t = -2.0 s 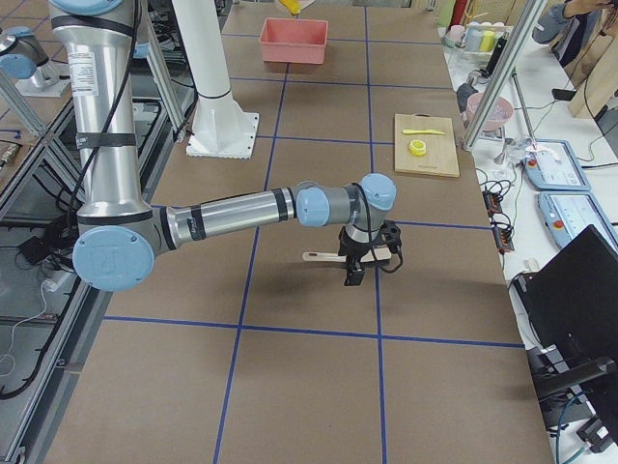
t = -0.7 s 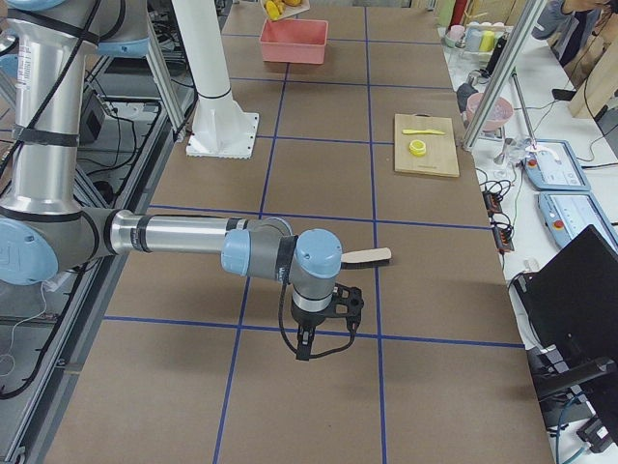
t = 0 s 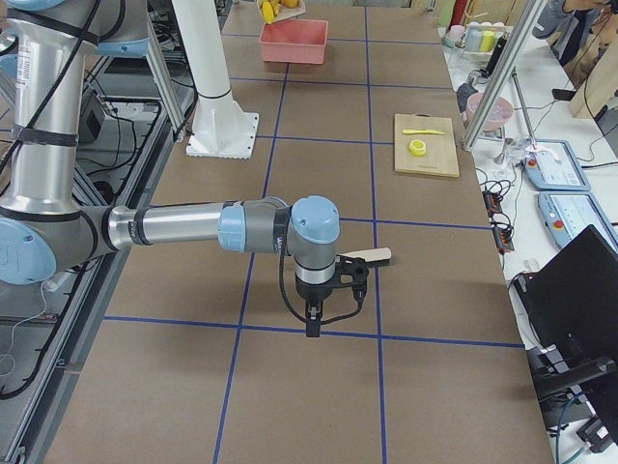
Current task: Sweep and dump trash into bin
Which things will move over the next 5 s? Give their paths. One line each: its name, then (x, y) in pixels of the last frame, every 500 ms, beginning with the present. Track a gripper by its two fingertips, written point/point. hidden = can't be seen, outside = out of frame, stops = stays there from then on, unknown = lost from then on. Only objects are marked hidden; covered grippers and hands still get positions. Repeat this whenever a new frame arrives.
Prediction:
yellow toy corn cob: (267, 11) (267, 11) (267, 12) (268, 13) (273, 17) (286, 30) (300, 42) (296, 45) (290, 45) stops

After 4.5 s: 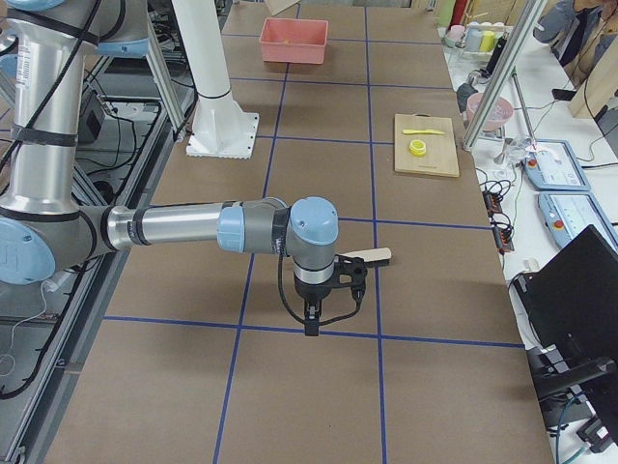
beige dustpan: (281, 0) (294, 0) (308, 0) (324, 2) (342, 7) (361, 12) (359, 30) (354, 50) (350, 69) (348, 83) (346, 97)
robot's left gripper: outside outside outside outside outside (338, 7)/(334, 10) (341, 23)/(335, 24) (340, 42)/(334, 43) (346, 60)/(339, 60) (350, 72)/(343, 72) (349, 86)/(342, 86)

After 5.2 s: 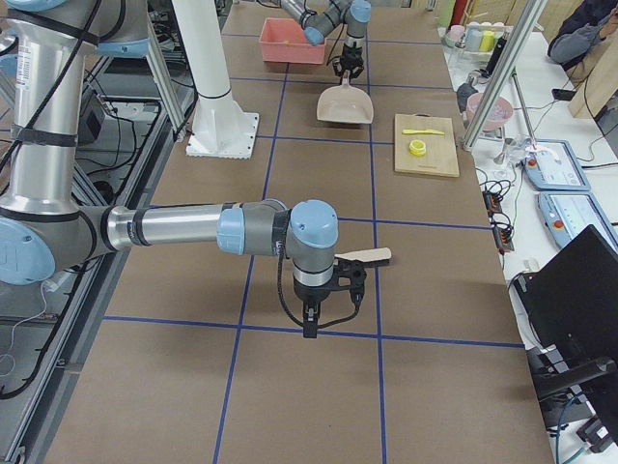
robot's left gripper: (347, 90)/(340, 89) (345, 92)/(338, 91) (346, 92)/(337, 91) (352, 89)/(333, 86) (366, 68)/(347, 68) (381, 35)/(365, 42) (377, 16)/(371, 26) (361, 0)/(360, 10) outside/(348, 3) outside/(340, 1) outside/(337, 1)
robot's right gripper: (313, 299)/(311, 334) (313, 299)/(311, 334) (313, 300)/(311, 335) (313, 300)/(311, 335) (310, 308)/(307, 343) (309, 311)/(306, 346) (311, 308)/(308, 343) (310, 309)/(307, 344) stops

